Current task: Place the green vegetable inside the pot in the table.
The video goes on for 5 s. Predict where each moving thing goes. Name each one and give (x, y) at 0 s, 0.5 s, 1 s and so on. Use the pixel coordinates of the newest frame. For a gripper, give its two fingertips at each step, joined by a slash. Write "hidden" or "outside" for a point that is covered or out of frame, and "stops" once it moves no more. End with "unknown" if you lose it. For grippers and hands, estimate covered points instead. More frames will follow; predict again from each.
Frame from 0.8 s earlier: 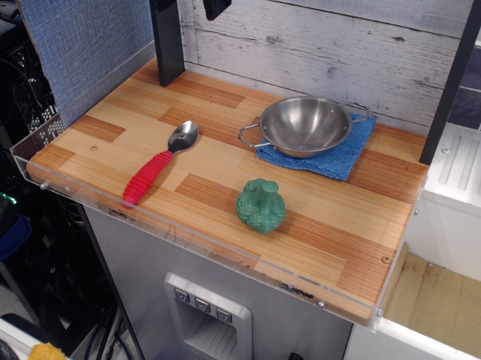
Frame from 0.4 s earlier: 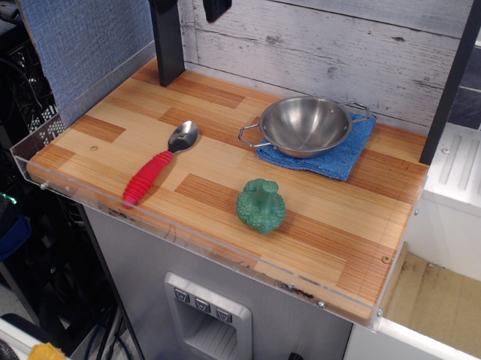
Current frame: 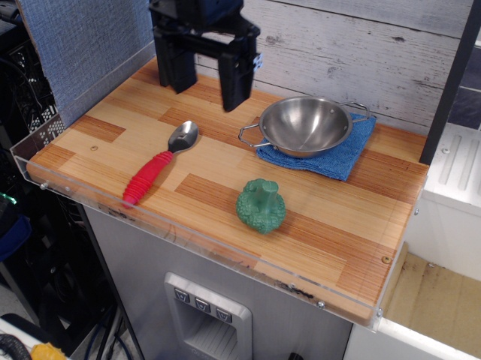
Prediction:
green toy broccoli: (261, 205) (261, 205) (261, 205) (261, 205) (261, 205) (261, 205) (262, 206) (268, 206) (277, 191) (295, 132) (312, 87)
black robot gripper: (181, 90)/(232, 109) (199, 146)/(249, 174) (218, 176)/(267, 208) (236, 172)/(285, 200) (245, 177)/(293, 204) (239, 186)/(285, 216) (236, 197)/(281, 228) (248, 200)/(277, 220) (257, 185)/(279, 199) (275, 127)/(297, 138) (285, 78)/(312, 88)

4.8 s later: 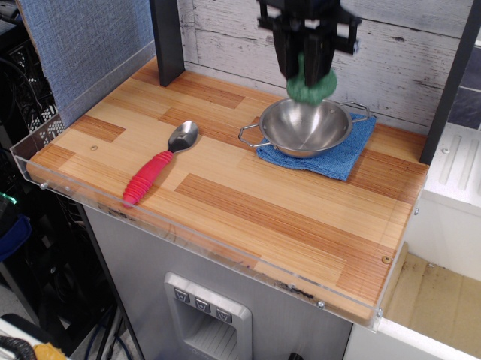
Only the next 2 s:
green toy broccoli: (311, 79) (312, 99) (314, 120) (310, 128) (304, 128)
black robot gripper: (290, 76)/(313, 85) (278, 80)/(310, 93) (266, 84)/(307, 101) (236, 54)/(283, 69) (195, 1)/(245, 13)

